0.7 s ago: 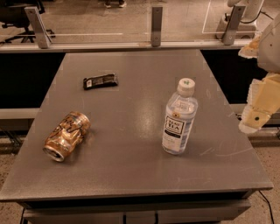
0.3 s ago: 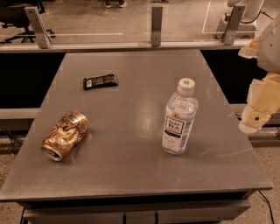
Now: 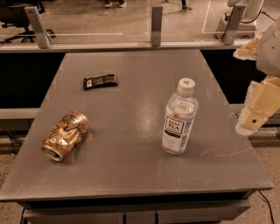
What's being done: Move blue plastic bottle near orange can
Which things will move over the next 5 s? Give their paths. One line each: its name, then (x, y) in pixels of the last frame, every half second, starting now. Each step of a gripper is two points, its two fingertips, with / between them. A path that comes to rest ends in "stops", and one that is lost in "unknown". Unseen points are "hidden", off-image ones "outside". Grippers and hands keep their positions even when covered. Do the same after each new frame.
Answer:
clear plastic tea bottle: (179, 118) (179, 118) (179, 118) (179, 118) (179, 118) (179, 118) (179, 118) (179, 118) (178, 116) (177, 109) (164, 86)
robot gripper: (234, 55)/(240, 132) (210, 68)/(222, 144) (186, 73)/(206, 149) (161, 74)/(190, 151) (155, 73)/(191, 150) (158, 72)/(197, 148) (156, 81)/(184, 138) (153, 91)/(168, 124) (153, 91)/(164, 115) (152, 85)/(160, 104) (141, 60)/(147, 79)

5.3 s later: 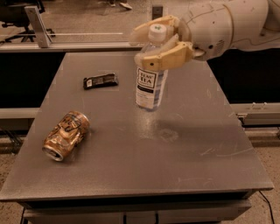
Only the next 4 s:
clear plastic tea bottle: (152, 70) (116, 73) (101, 80) (98, 87) (93, 92) (94, 94) (95, 98) stops
robot gripper: (131, 41)/(136, 59) (92, 45)/(97, 61) (77, 52)/(81, 67) (73, 59)/(77, 74) (65, 67)/(69, 81) (62, 68)/(69, 90) (67, 42)/(87, 110) (79, 39)/(99, 104) (114, 31)/(132, 91)

